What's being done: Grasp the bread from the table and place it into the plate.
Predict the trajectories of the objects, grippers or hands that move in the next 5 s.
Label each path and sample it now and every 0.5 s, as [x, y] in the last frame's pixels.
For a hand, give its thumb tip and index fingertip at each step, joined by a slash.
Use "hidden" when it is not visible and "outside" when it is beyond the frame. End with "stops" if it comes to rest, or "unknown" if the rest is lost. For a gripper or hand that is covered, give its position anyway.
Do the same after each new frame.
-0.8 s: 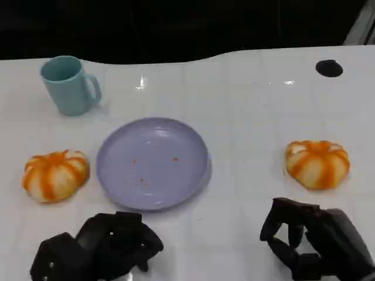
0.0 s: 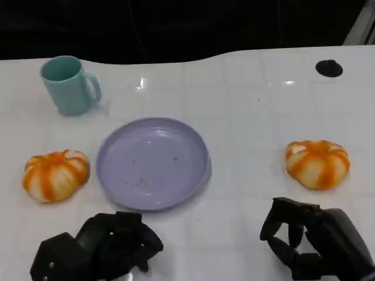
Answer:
orange-striped bread roll: [318, 164] [318, 164] [318, 164] [318, 164] [318, 164] [318, 164] [317, 163] [316, 161] [309, 157] [280, 148] [247, 140]
right black robot hand: [270, 240]/[262, 239] [269, 231]/[255, 219] [274, 220]/[259, 179] [291, 204]/[277, 139] [306, 192]/[287, 125] [314, 190]/[294, 131] [316, 187]/[298, 138] [315, 182]/[300, 143] [309, 178]/[296, 145] [283, 173]/[269, 138] [252, 169]/[237, 133]

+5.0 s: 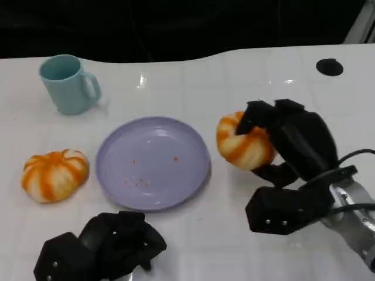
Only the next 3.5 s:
orange-striped bread roll: [247, 140] [201, 147] [176, 150] [166, 164] [155, 179] stops
right black robot hand: [252, 169]/[237, 133] [207, 175]/[190, 139] [184, 176]/[164, 141] [179, 182]/[158, 134] [175, 187]/[151, 128] [206, 202]/[182, 148] [251, 215]/[232, 198] [273, 236]/[259, 234]

